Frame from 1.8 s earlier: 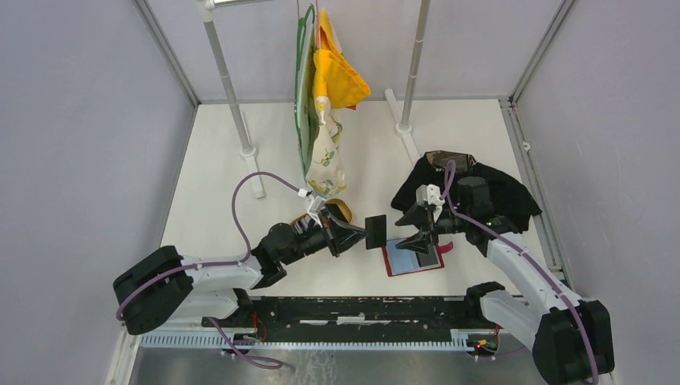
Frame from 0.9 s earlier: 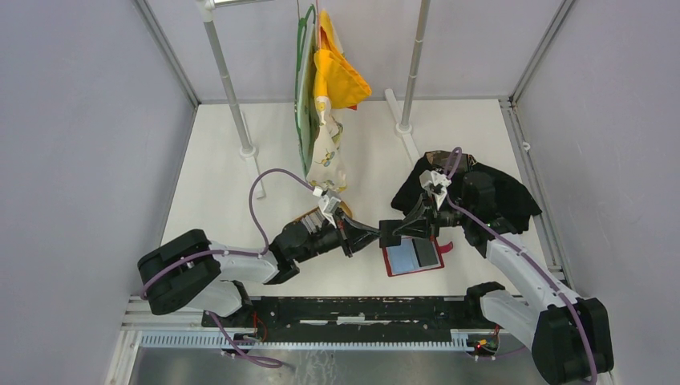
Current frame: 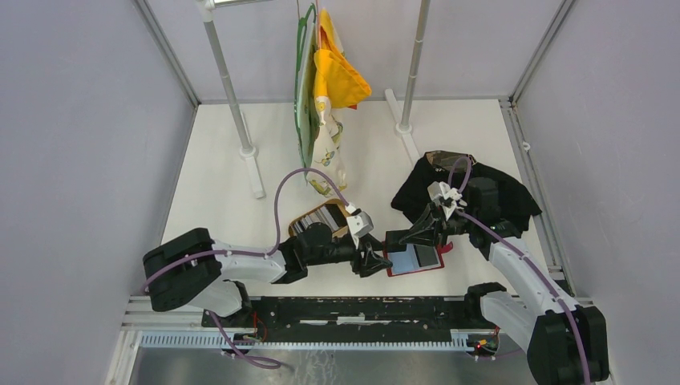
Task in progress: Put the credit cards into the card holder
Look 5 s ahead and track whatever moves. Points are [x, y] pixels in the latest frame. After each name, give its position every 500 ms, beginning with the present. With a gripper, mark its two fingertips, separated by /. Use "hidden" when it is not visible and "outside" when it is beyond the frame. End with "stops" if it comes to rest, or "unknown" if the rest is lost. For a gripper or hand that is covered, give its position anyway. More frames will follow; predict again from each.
black credit card: [396, 240] [395, 244] [393, 249] [392, 250] [391, 250] [398, 243] [408, 234] [413, 231] [417, 229] [420, 228] [415, 234]
red card holder: [412, 255] [412, 255] [412, 255] [412, 255] [412, 255] [412, 255] [412, 255] [412, 255] [412, 255] [410, 254] [402, 246]
robot's left gripper: [386, 247]/[392, 262] [395, 250]/[395, 250] [387, 259]/[387, 259] [389, 258]/[389, 258] [389, 257]/[390, 258] [367, 238]/[375, 250] [366, 241]/[377, 254] [376, 259]/[388, 274] [394, 261]/[401, 282] [398, 255]/[405, 274] [388, 253]/[394, 264]
robot's right gripper: [399, 239]/[399, 239] [400, 243]/[398, 235] [402, 248]/[400, 233] [400, 247]/[398, 239] [399, 243]/[399, 243] [405, 240]/[405, 240] [416, 231]/[416, 231] [421, 235]/[421, 235] [429, 224]/[429, 224] [428, 225]/[428, 225] [423, 230]/[423, 230]

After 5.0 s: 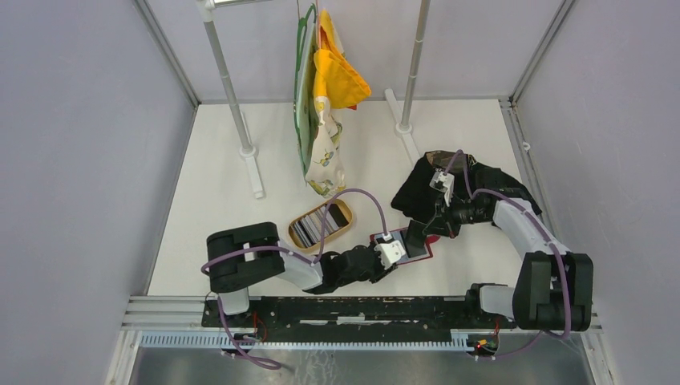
black credit card: [415, 234] [407, 238] [399, 241] [396, 236] [394, 241] [392, 247] [393, 253] [391, 256] [389, 256] stops
red card holder: [402, 246] [393, 246] [385, 247] [385, 247] [383, 250] [384, 253] [384, 253] [384, 254] [385, 256] [389, 258] [394, 262]
robot's left gripper: [387, 253]/[394, 264] [367, 250]/[377, 266] [349, 244]/[368, 261] [345, 251]/[363, 257] [351, 251]/[364, 255] [358, 247]/[362, 248] [358, 247]/[362, 248] [358, 248]/[363, 249] [359, 248]/[363, 249] [363, 250]/[367, 251] [368, 251]/[374, 253]
robot's right gripper: [423, 230]/[423, 230] [411, 234]/[411, 234] [407, 238]/[407, 238] [405, 231]/[405, 231] [403, 236]/[403, 236] [400, 241]/[400, 241] [402, 248]/[402, 248] [399, 252]/[399, 252] [396, 251]/[396, 251] stops

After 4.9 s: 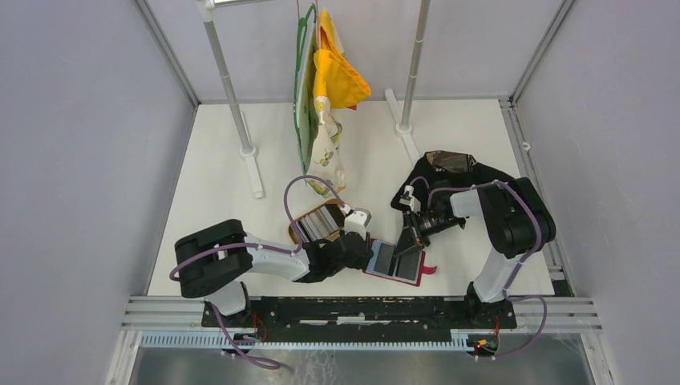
black credit card: [385, 258] [385, 258] [385, 258] hidden hidden hidden [393, 244] [392, 243] [391, 244] [393, 245] [398, 250]
red card holder: [394, 262] [394, 262] [394, 262] [394, 262] [395, 261] [400, 256] [404, 251] [404, 250] [403, 250] [404, 251] [409, 253]
robot's left gripper: [369, 252]/[373, 253] [370, 248]/[379, 251] [402, 262]/[405, 263] [400, 261]/[401, 261] [393, 257]/[399, 259] [392, 258]/[400, 262] [376, 249]/[387, 255] [369, 237]/[379, 241] [367, 237]/[371, 238] [371, 241]/[374, 243] [374, 260]/[378, 262]
robot's right gripper: [393, 253]/[394, 253] [393, 253]/[394, 253] [393, 253]/[394, 253] [393, 253]/[394, 253] [393, 250]/[395, 251] [399, 245]/[402, 245] [407, 239]/[410, 238] [408, 233]/[410, 231] [417, 242]/[416, 235] [423, 256]/[418, 245] [424, 252]/[420, 240]

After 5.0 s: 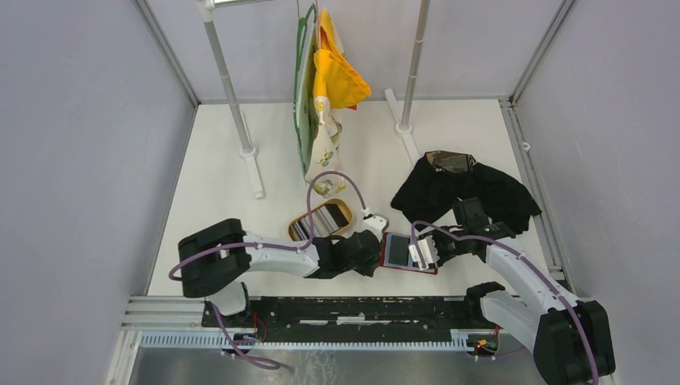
robot's left gripper: [374, 260]/[378, 262] [384, 248]/[395, 253] [385, 248]/[394, 251] [384, 250]/[392, 253] [387, 251]/[394, 253] [387, 253]/[394, 255] stops
robot's right gripper: [424, 252]/[420, 240] [415, 250]/[415, 247] [408, 252]/[408, 250] stops

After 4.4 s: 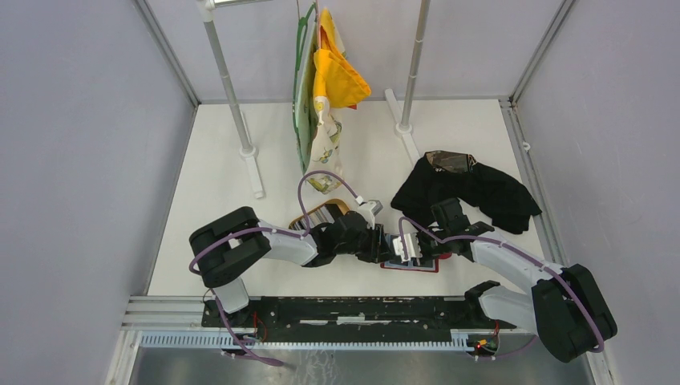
black credit card: [397, 251] [397, 250] [397, 248] [400, 245] [414, 236] [433, 237] stops
red card holder: [410, 253] [412, 253] [413, 252] [418, 249] [423, 245] stops
robot's left gripper: [388, 255]/[394, 257] [390, 255]/[396, 257] [395, 257]/[401, 258] [403, 256]/[408, 256] [419, 246]/[423, 247] [435, 241]/[440, 241] [418, 225]/[424, 230] [338, 223]/[358, 230] [297, 232]/[324, 231] [279, 231]/[308, 226] [282, 228]/[298, 223]
robot's right gripper: [407, 252]/[407, 250] [407, 252]/[407, 250] [408, 252]/[407, 249] [410, 250]/[409, 242] [424, 231]/[425, 225] [447, 206]/[452, 201] [433, 209]/[440, 198] [419, 216]/[423, 200] [416, 226]/[420, 209] stops

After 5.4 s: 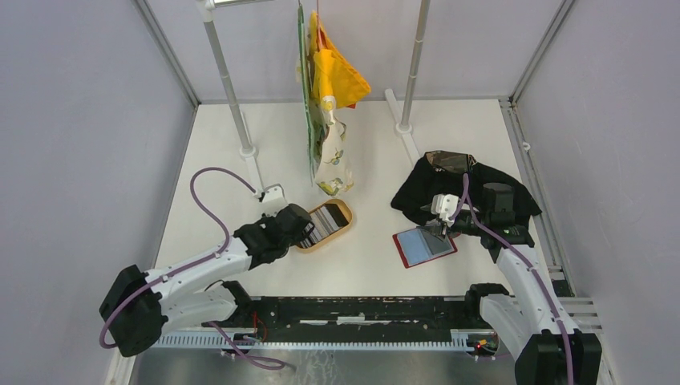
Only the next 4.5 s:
black credit card: [302, 234] [302, 234] [302, 234] [307, 235] [335, 235] [369, 245] [383, 240] [389, 240] [388, 230] [388, 221]
robot's left gripper: [288, 231]/[298, 228] [293, 231]/[296, 230] [293, 227]/[293, 227] [296, 225]/[296, 225] [334, 227]/[334, 227] [368, 239]/[368, 239] [382, 234]/[382, 234] [387, 235]/[387, 235] [383, 227]/[383, 227] [385, 216]/[385, 216]
robot's right gripper: [417, 225]/[421, 208] [417, 226]/[420, 208] [417, 226]/[420, 208] [417, 226]/[420, 209] [416, 230]/[418, 212] [413, 239]/[414, 219] [414, 245]/[417, 215] [413, 245]/[416, 214] [407, 244]/[409, 215] [397, 245]/[397, 217]

